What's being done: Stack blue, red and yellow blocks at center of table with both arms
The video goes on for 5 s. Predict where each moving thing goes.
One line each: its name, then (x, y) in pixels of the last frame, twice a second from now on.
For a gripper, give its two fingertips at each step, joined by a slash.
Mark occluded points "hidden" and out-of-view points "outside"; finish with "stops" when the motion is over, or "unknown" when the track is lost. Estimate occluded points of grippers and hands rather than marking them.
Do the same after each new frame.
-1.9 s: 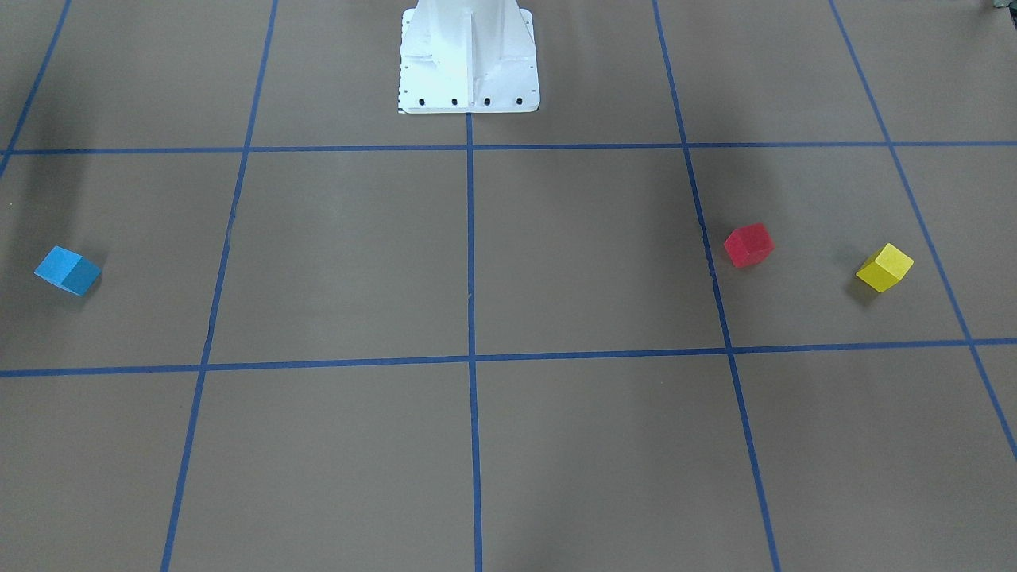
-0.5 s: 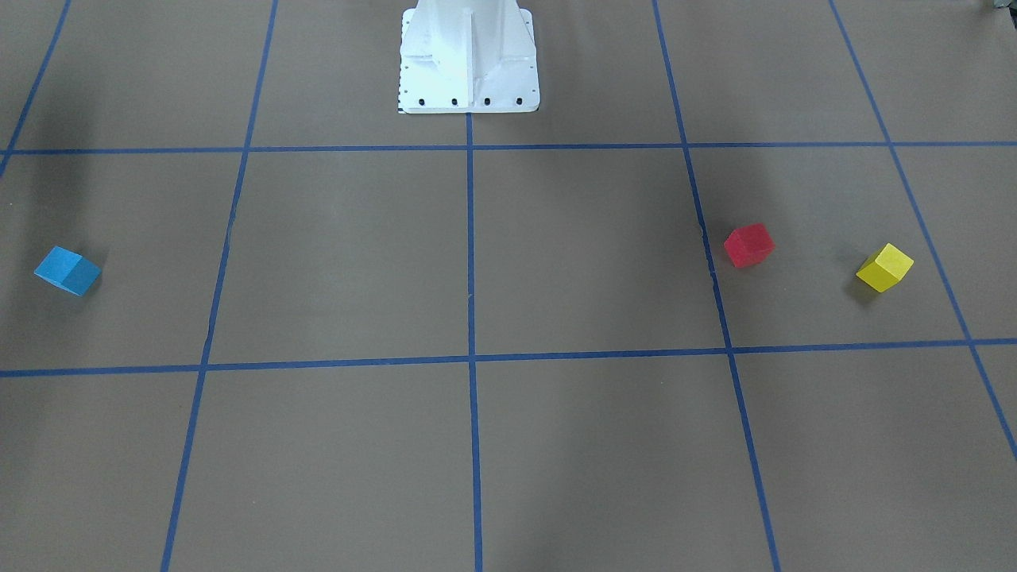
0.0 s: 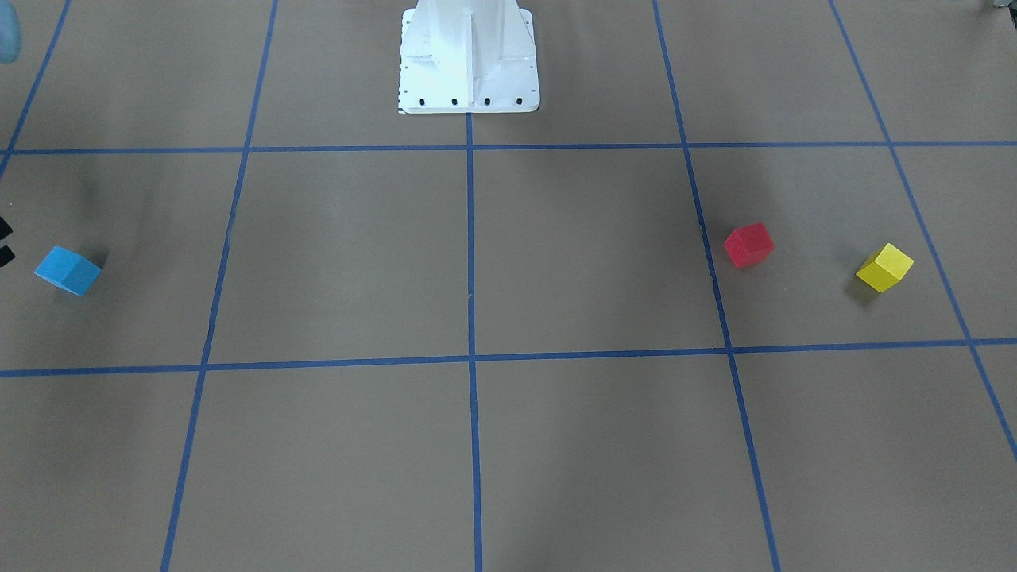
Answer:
blue block: (67, 270) (67, 270) (67, 270) (67, 270) (67, 270) (150, 282) (271, 299) (391, 316) (456, 315) (468, 311) (473, 308)
robot's right gripper: (6, 261)/outside (75, 268)/(27, 245) (83, 274)/(36, 254) (91, 280)/(44, 260) (91, 280)/(60, 267) (126, 275)/(92, 273) (267, 304)/(231, 311) (409, 320)/(373, 324) (478, 320)/(444, 323) (487, 314)/(455, 317) (494, 311)/(458, 313)

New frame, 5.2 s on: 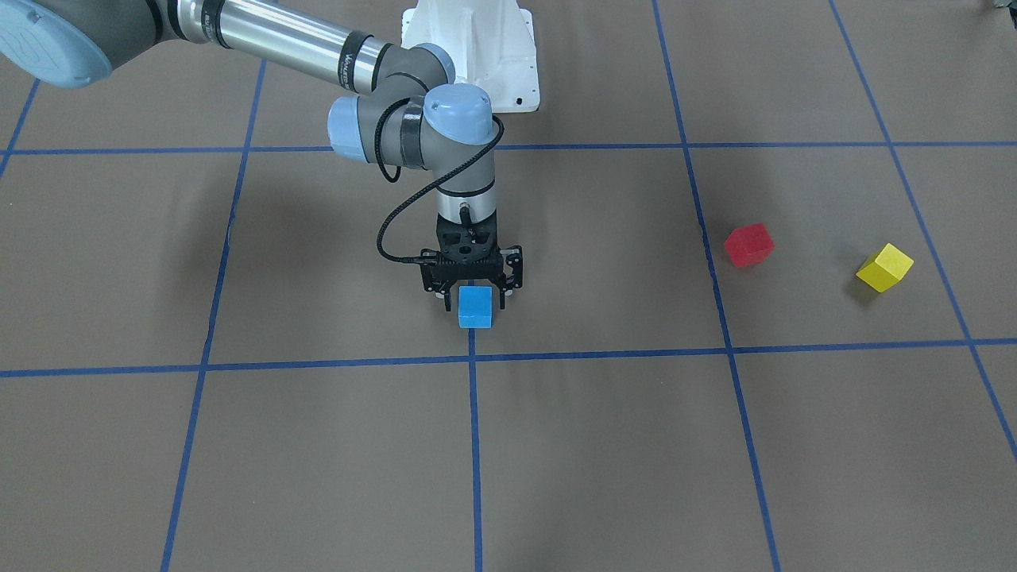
red block: (748, 245) (748, 245) (748, 245) (748, 245) (748, 245) (748, 245) (749, 243) (750, 241) (709, 247) (621, 263) (533, 280)
robot's left gripper: outside outside (1014, 234)/(943, 215) (849, 225)/(794, 222) (790, 216)/(739, 218) (780, 233)/(729, 236) (780, 245)/(730, 249) (769, 250)/(736, 252) (749, 243)/(716, 242) (657, 249)/(620, 248) (544, 279)/(506, 277)
robot's right gripper: (503, 308)/(452, 310) (467, 348)/(403, 347) (243, 400)/(163, 408) outside outside outside outside outside outside outside outside

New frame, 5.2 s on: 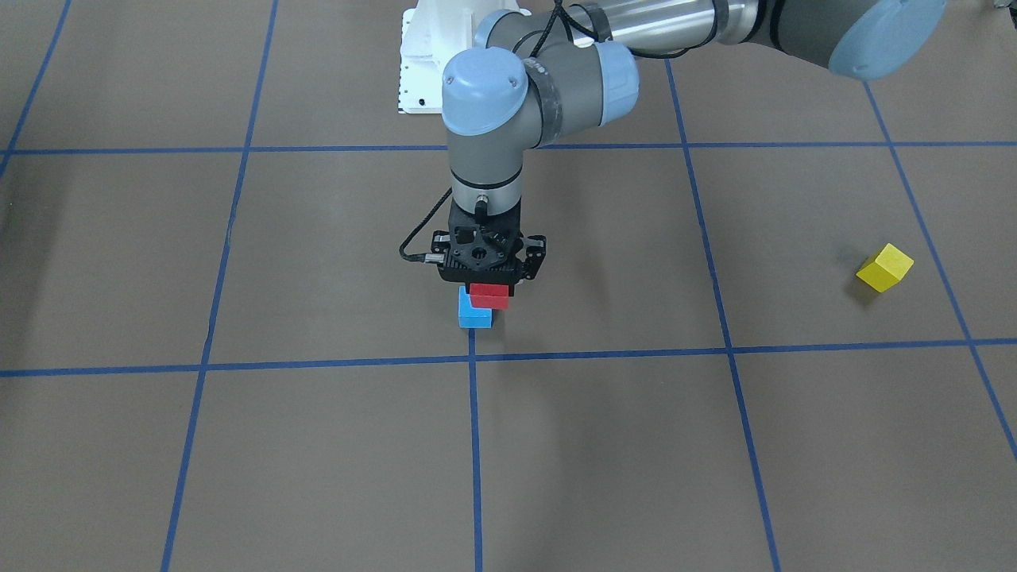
robot's left gripper: (508, 296)/(471, 294) (490, 309)/(455, 306) (492, 309)/(457, 306) (491, 307)/(456, 304) (490, 306)/(456, 303) (492, 303)/(451, 300) (512, 299)/(451, 292) (673, 293)/(610, 274) (904, 273)/(838, 246) (960, 269)/(902, 241) (950, 269)/(896, 240)

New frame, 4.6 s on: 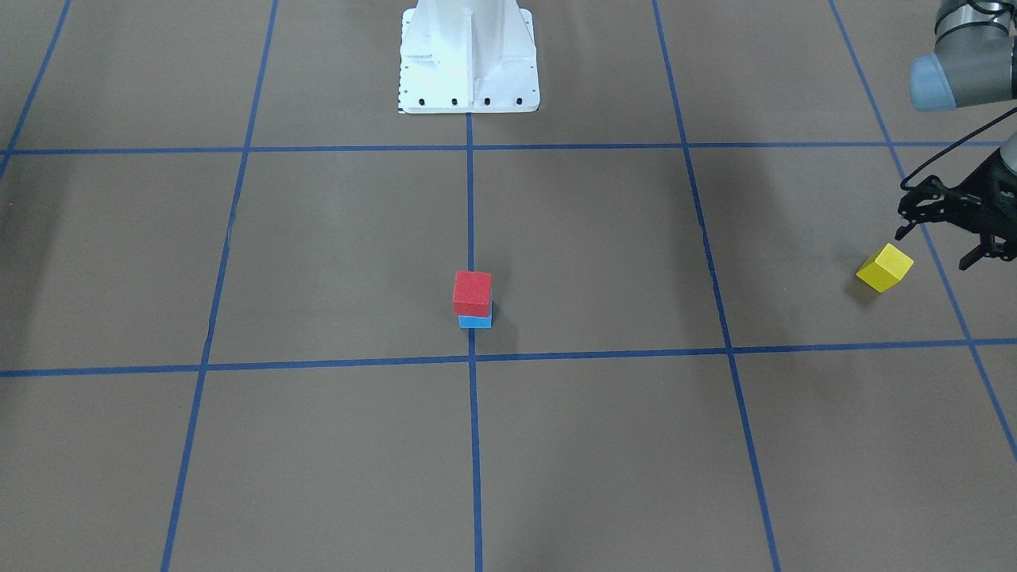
yellow block: (885, 267) (885, 267) (885, 267) (885, 267) (878, 271) (864, 278) (850, 286) (749, 288) (575, 287) (468, 286) (470, 287)
robot's left gripper: (960, 270)/(903, 242) (948, 269)/(895, 240) (925, 274)/(874, 245) (916, 279)/(867, 251) (898, 286)/(852, 257) (887, 282)/(854, 262) (865, 297)/(837, 279) (781, 316)/(745, 303) (550, 301)/(512, 295) (478, 299)/(440, 295) (487, 302)/(451, 299)

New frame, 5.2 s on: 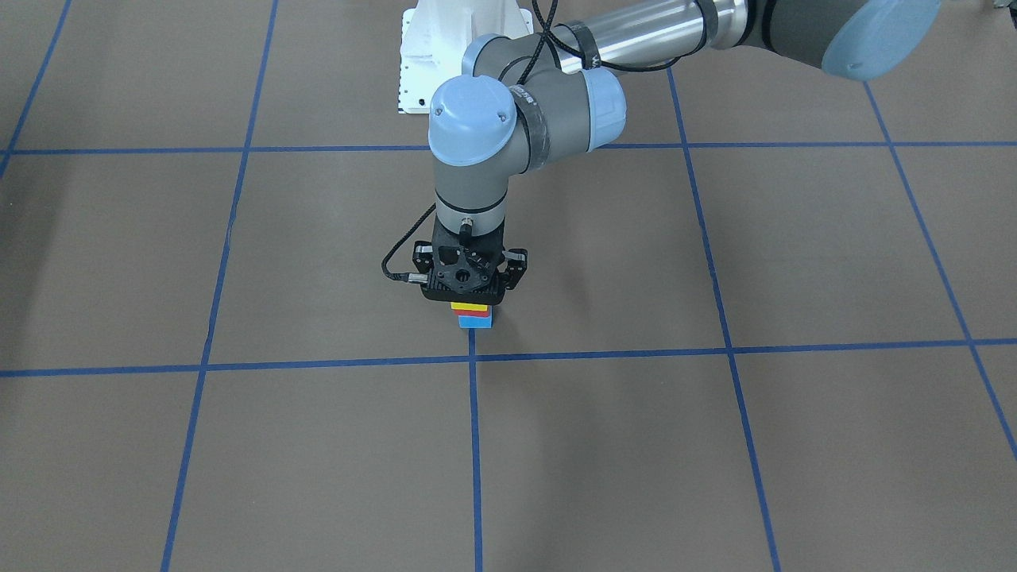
robot's left gripper: (487, 302)/(452, 299) (487, 301)/(452, 298) (488, 302)/(453, 296) (493, 302)/(455, 295) (500, 296)/(441, 284) (627, 282)/(559, 260) (977, 294)/(894, 260) outside outside outside outside

